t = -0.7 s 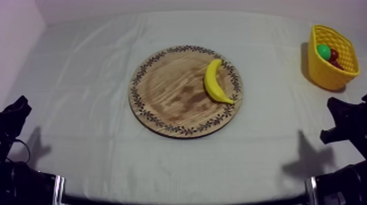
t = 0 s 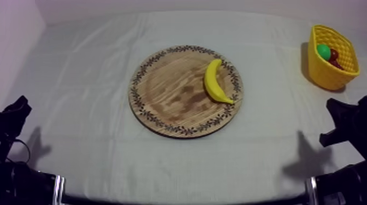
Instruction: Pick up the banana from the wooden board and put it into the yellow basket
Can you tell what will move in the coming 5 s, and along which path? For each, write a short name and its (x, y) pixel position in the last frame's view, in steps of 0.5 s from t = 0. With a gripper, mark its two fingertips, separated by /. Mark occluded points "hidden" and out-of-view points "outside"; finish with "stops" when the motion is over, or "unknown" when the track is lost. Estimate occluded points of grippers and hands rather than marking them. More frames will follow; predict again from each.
yellow banana: (214, 83) (214, 83) (214, 83) (214, 83) (214, 83) (214, 83) (214, 83) (214, 83) (214, 83) (216, 83) (253, 57)
robot's right gripper: (325, 102)/(325, 102) (325, 96)/(326, 96) (338, 50)/(339, 50) (303, 1)/(304, 1) (249, 31)/(250, 31) (223, 39)/(239, 37) (202, 54)/(238, 50) (196, 83)/(229, 76) (192, 91)/(224, 84) (201, 90)/(215, 87) (216, 76)/(229, 73)

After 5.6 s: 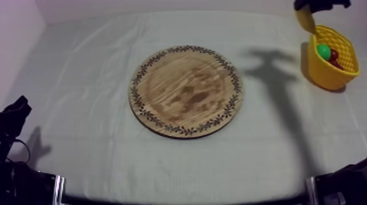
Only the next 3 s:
yellow banana: (306, 17) (343, 29) (329, 52) (321, 56) stops
robot's right gripper: (290, 14)/(304, 17) (326, 25)/(339, 31) (324, 25)/(347, 37) (331, 11)/(356, 24) (347, 9)/(359, 15) (353, 41)/(354, 41) (336, 92)/(336, 92)

